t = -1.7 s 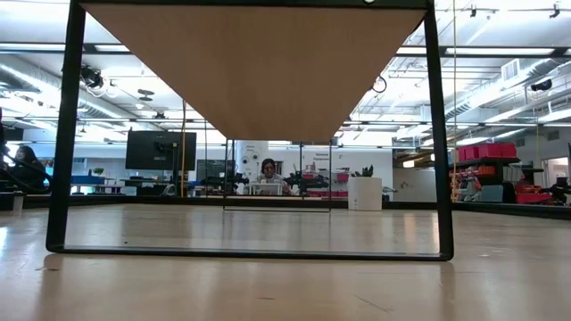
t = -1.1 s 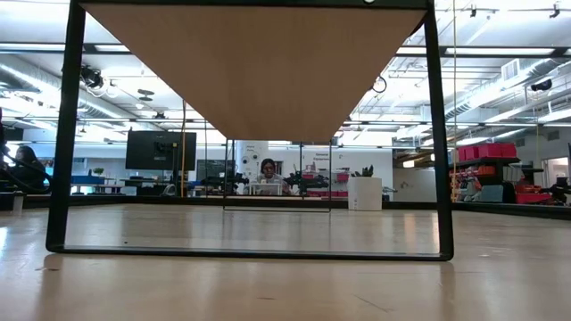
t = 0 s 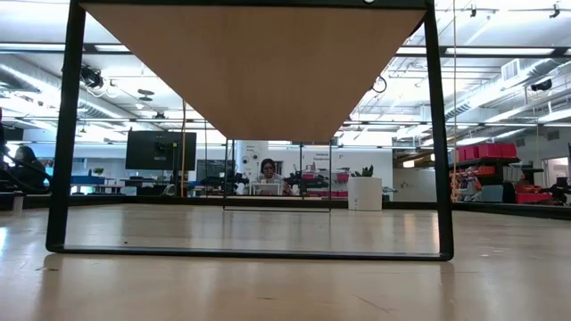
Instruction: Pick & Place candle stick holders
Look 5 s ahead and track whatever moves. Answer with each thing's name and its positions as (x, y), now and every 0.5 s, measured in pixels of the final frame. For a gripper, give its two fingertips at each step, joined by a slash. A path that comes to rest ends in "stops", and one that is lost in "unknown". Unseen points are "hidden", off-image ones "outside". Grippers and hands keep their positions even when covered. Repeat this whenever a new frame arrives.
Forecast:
robot's left gripper: outside outside outside outside (149, 34)/(167, 26) (139, 103)/(152, 96) (127, 147)/(137, 138) (121, 173)/(124, 158) (114, 139)/(109, 103) (128, 73)/(120, 31) (139, 73)/(133, 35)
robot's right gripper: outside outside outside (415, 13)/(418, 33) (453, 48)/(450, 68) (465, 58)/(453, 77) (445, 90)/(445, 102) (448, 89)/(445, 100) (446, 73)/(443, 88) (440, 77)/(442, 91) (439, 78)/(442, 92)

